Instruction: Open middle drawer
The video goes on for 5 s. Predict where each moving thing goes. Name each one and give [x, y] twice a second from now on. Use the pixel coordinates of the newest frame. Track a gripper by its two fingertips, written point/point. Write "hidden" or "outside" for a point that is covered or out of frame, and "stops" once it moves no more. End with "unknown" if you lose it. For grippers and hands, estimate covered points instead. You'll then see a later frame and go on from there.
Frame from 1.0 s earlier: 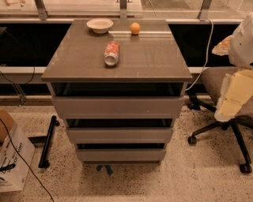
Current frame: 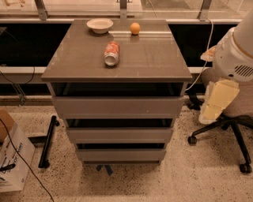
robot gripper: [203, 122]/[201, 58] [192, 125]/[195, 65] [183, 130]/[189, 74] [176, 128]/[184, 81] [172, 131]/[181, 86] [169, 137]/[178, 93] [168, 146]/[174, 104] [162, 152]/[169, 112] [158, 157]/[165, 119] [157, 157]/[164, 122] [154, 154]/[161, 122]

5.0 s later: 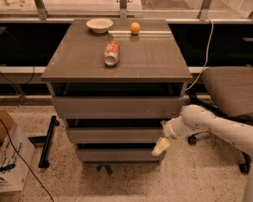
gray drawer: [119, 133] [119, 133] [119, 133] [119, 138] [119, 140] [119, 140] [119, 139] [119, 139] [119, 140] [118, 145] [118, 148]
robot gripper: [154, 154]/[161, 122] [148, 152]/[156, 123] [144, 152]/[152, 125] [147, 148]/[150, 135] [147, 148]/[148, 141] [146, 153]/[147, 140] [145, 161]/[148, 137] [145, 163]/[150, 136] [146, 159]/[150, 140] [148, 161]/[149, 150] [150, 168]/[151, 155]

